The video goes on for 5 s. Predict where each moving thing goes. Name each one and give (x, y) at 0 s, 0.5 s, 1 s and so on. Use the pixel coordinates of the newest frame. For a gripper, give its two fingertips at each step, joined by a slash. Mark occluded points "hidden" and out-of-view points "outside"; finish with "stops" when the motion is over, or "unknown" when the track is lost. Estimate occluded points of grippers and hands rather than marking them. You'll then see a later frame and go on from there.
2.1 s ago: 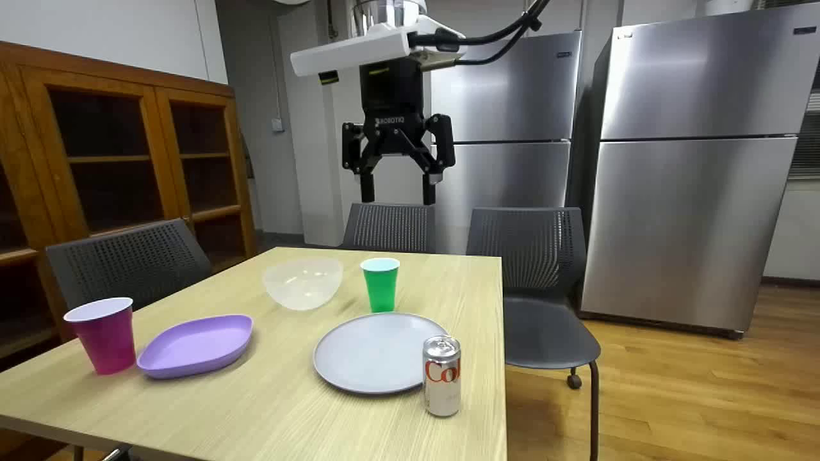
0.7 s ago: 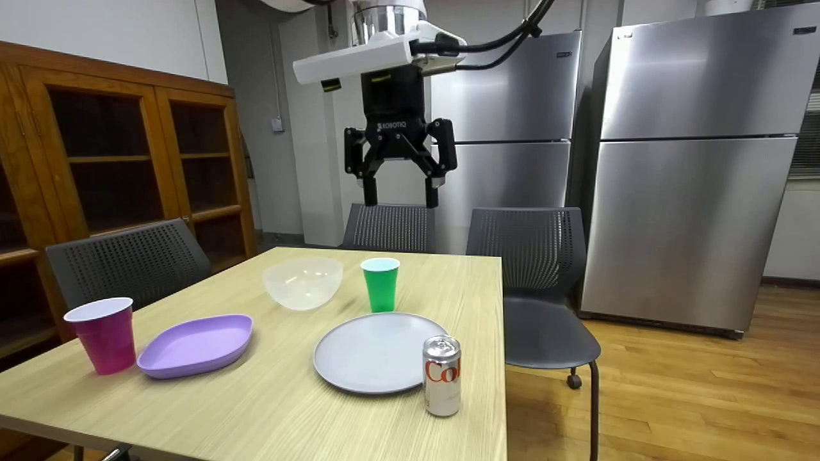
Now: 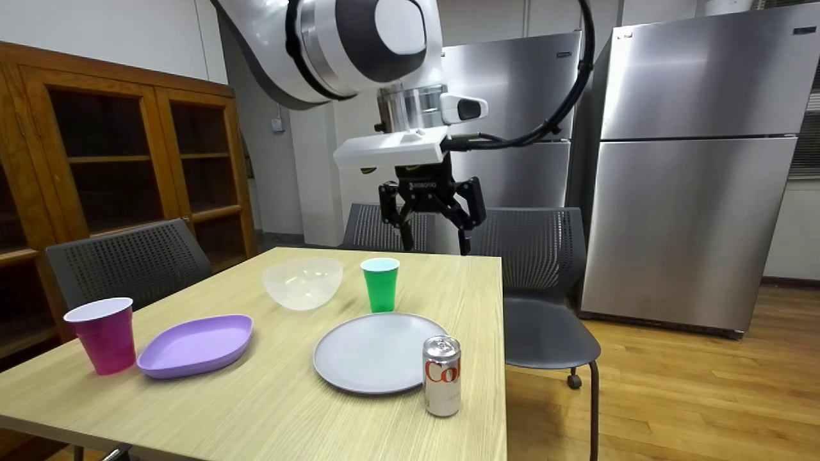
gripper: (465, 252)/(411, 250) (487, 297)/(431, 291) (483, 332)/(428, 323) (480, 349)/(424, 339) (478, 357)/(422, 346) (478, 353)/(422, 343) (478, 353)/(422, 343) (478, 353)/(422, 343) (477, 354)/(422, 344) (471, 359)/(416, 349) (467, 368)/(421, 359)

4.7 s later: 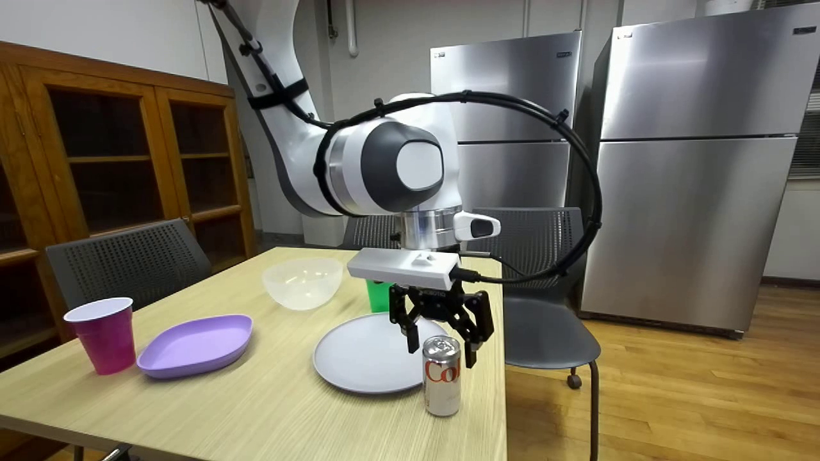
silver Diet Coke can: (442, 376) (444, 375) (446, 374) (430, 354) (412, 331) (392, 311) (363, 301) (332, 293) (296, 287) (265, 285) (239, 285)
gripper: (470, 364)/(416, 353) (462, 369)/(426, 362) (463, 367)/(426, 360) (460, 345)/(423, 340) (437, 316)/(401, 314) (408, 297)/(373, 298) (380, 288)/(347, 290) (349, 279)/(316, 282) (311, 273)/(278, 276) (278, 270)/(244, 274) (248, 269)/(213, 274)

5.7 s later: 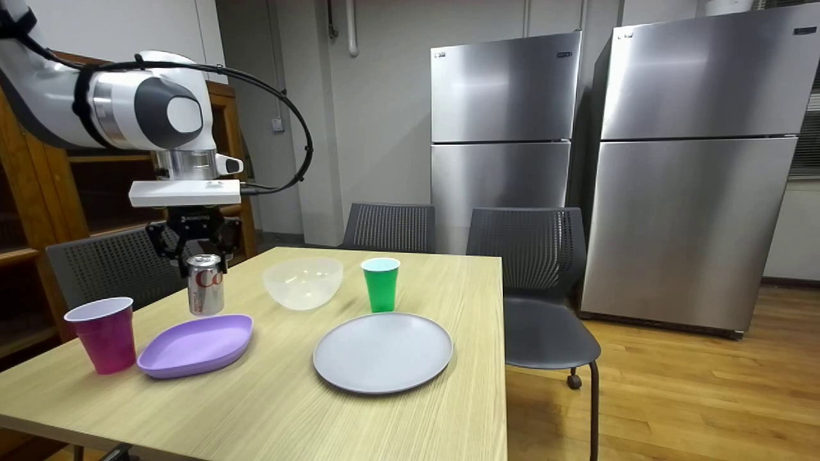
silver Diet Coke can: (205, 286) (201, 292) (201, 300) (211, 318) stops
gripper: (224, 271)/(188, 276) (219, 277)/(183, 281) (218, 287)/(184, 291) (226, 303)/(194, 307) (230, 302)/(192, 306) (233, 288)/(185, 293) (233, 272)/(185, 277) (233, 273)/(184, 278) (228, 260)/(180, 265) (190, 244)/(138, 250) (173, 252)/(117, 259)

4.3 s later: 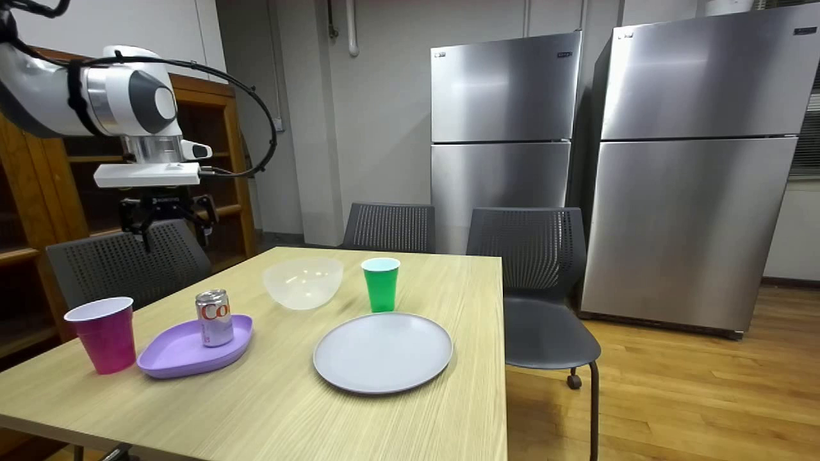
magenta plastic cup: (105, 336) (105, 336) (105, 336) (105, 336) (105, 336) (105, 336) (105, 336) (108, 332) (115, 324) (125, 309) (159, 278)
gripper: (205, 245)/(154, 251) (174, 248)/(119, 255) (173, 264)/(117, 272) (172, 281)/(116, 289) (171, 289)/(116, 301) (164, 295)/(108, 307) (162, 297)/(106, 309) (150, 304)/(126, 310) (140, 302)/(136, 303) (146, 286)/(143, 287) (178, 258)/(176, 258)

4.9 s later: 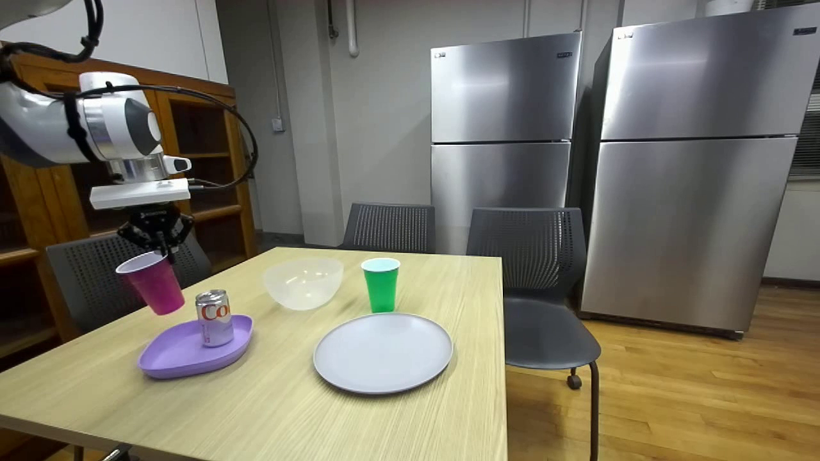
magenta plastic cup: (154, 282) (192, 257) (216, 246) (242, 244) (268, 257) (288, 273) (307, 285) (326, 297) (334, 310) (336, 323) (335, 328)
gripper: (173, 261)/(170, 262) (209, 237)/(206, 238) (228, 221)/(226, 222) (258, 225)/(256, 225) (284, 239)/(282, 239) (305, 254)/(303, 254) (325, 268)/(322, 268) (347, 277)/(345, 277) (353, 292)/(351, 292) (355, 306)/(352, 306) (354, 312)/(352, 312)

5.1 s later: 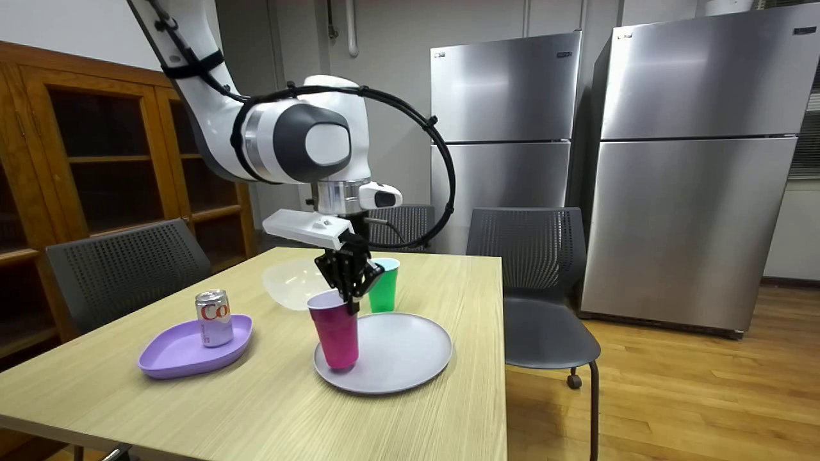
gripper: (354, 313)/(351, 312) (357, 316)/(347, 314) (374, 309)/(339, 302) (391, 278)/(345, 276) (391, 276)/(345, 275) (391, 277)/(345, 276) (391, 281)/(351, 276) (386, 279)/(356, 271) (382, 280)/(359, 269) (386, 285)/(367, 273) (389, 274)/(371, 262)

